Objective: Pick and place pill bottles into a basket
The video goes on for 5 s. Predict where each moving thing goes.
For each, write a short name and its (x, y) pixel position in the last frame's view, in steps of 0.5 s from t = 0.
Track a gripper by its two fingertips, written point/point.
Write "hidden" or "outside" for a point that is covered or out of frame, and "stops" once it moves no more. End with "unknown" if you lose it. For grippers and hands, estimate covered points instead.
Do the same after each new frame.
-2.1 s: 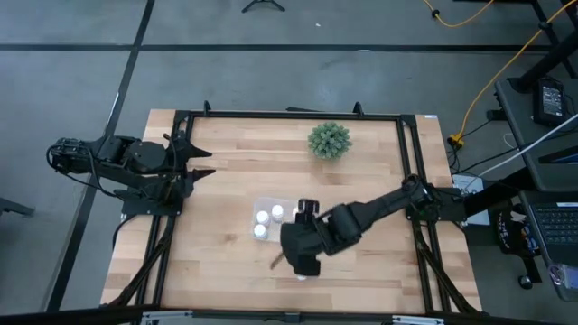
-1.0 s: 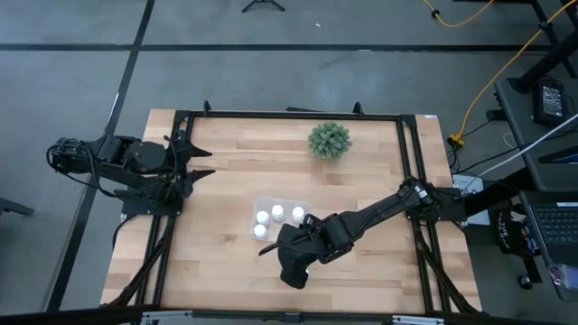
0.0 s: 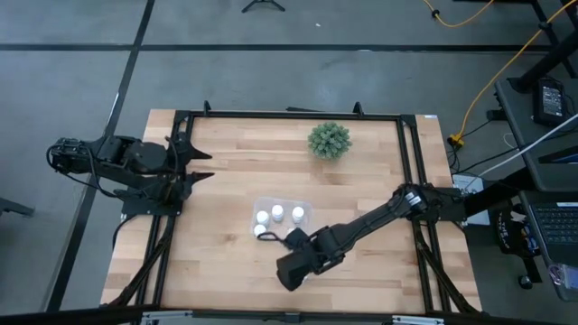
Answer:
robot's right gripper: (294, 271)/(311, 257) (299, 281)/(315, 269) (295, 279)/(310, 266) (296, 278)/(309, 264) (292, 282)/(305, 268) (295, 280)/(308, 265) (296, 284)/(308, 269) (297, 280)/(304, 271) (294, 282)/(301, 273) (289, 271)/(294, 261) (284, 238)/(286, 227)

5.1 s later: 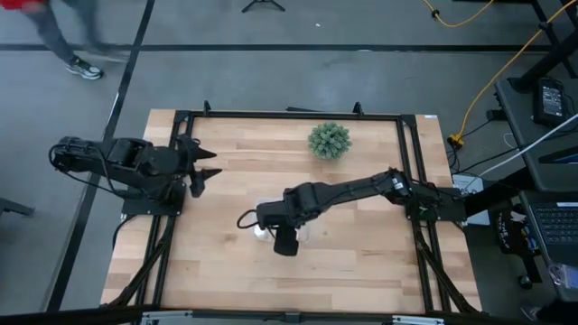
robot's right gripper: (283, 234)/(285, 224) (281, 236)/(282, 225) (275, 228)/(276, 218) (276, 231)/(276, 221) (277, 233)/(276, 223) (279, 239)/(278, 229) (281, 239)/(281, 228) (279, 242)/(279, 230) (277, 247)/(277, 230) (278, 240)/(279, 222) (273, 235)/(275, 216)

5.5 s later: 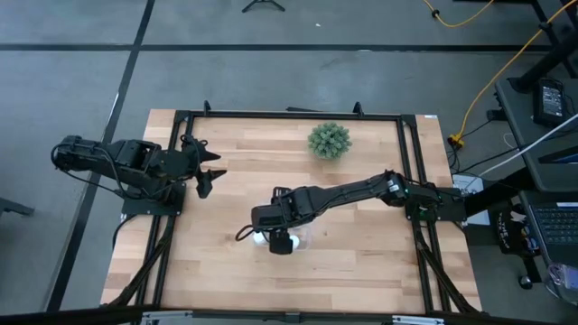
robot's left gripper: (221, 157)/(226, 170) (222, 157)/(227, 170) (224, 156)/(230, 169) (226, 166)/(229, 179) (220, 156)/(224, 170) (200, 142)/(204, 157) (204, 148)/(204, 163) (225, 172)/(221, 183) (235, 185)/(233, 193) stops
robot's right gripper: (273, 233)/(274, 214) (303, 182)/(308, 161) (354, 163)/(363, 141) (370, 200)/(369, 181) (391, 173)/(388, 160) (398, 157)/(401, 143) (411, 148)/(414, 134) (405, 173)/(402, 159) (381, 205)/(378, 192) (379, 202)/(375, 189) (383, 228)/(373, 216)

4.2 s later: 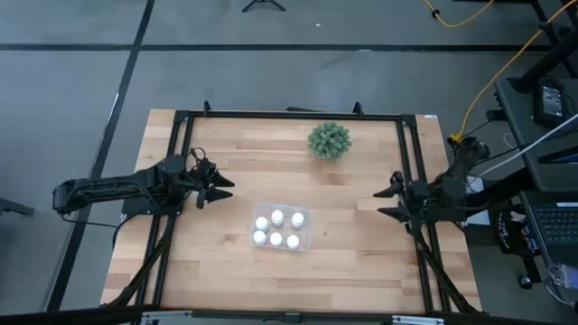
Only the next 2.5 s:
robot's left gripper: (235, 186)/(233, 195) (235, 186)/(233, 195) (235, 186)/(233, 194) (227, 183)/(220, 193) (224, 197)/(214, 208) (224, 197)/(214, 208)
robot's right gripper: (377, 209)/(374, 196) (388, 220)/(378, 207) (381, 228)/(372, 216) (400, 243)/(387, 231) (391, 233)/(380, 221) (390, 231)/(378, 219)

